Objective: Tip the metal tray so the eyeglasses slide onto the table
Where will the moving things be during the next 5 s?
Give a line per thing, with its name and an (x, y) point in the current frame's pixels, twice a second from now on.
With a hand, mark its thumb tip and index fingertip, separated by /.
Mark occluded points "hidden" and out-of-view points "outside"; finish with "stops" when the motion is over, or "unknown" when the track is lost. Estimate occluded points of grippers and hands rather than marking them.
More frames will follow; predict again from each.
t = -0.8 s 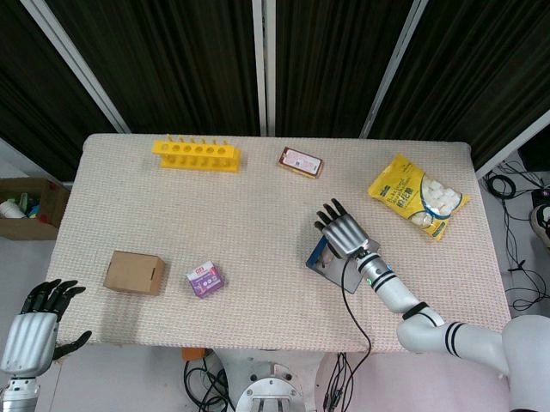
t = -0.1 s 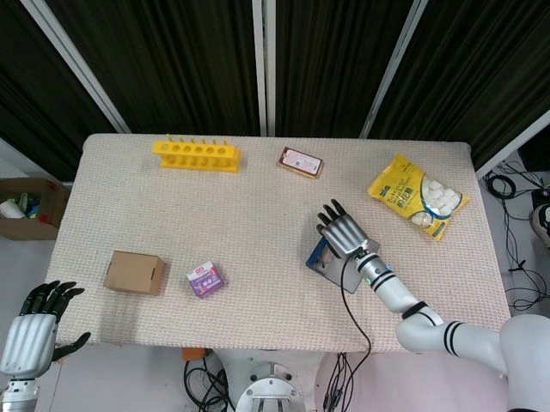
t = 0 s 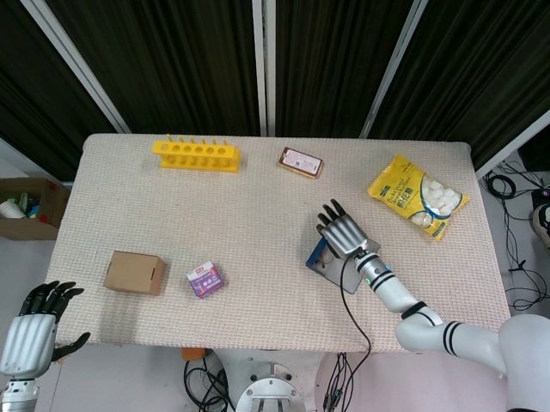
metal tray with blue edge: (342, 257) (322, 246) (306, 234) (299, 224) stops
wire-frame eyeglasses: (333, 248) (316, 236) (309, 235) (312, 243) (312, 242) (312, 242) (312, 242) (309, 247) (299, 270) (293, 289) (294, 288)
left robot hand: (89, 334)/(83, 290) (88, 333)/(83, 289) (88, 332)/(83, 288) (88, 332)/(83, 289) (89, 332)/(84, 288) (89, 333)/(84, 290) (87, 334)/(81, 291) (86, 335)/(80, 291) (90, 334)/(84, 291) (94, 330)/(90, 288) (96, 325)/(93, 282)
right robot hand: (327, 242)/(317, 226) (315, 228)/(305, 212) (304, 215)/(295, 200) (298, 209)/(287, 186) (304, 219)/(296, 197) (313, 236)/(304, 218) (313, 242)/(304, 226) (308, 247)/(300, 232) (299, 270)/(290, 257) (312, 279)/(299, 257) (343, 263)/(324, 227)

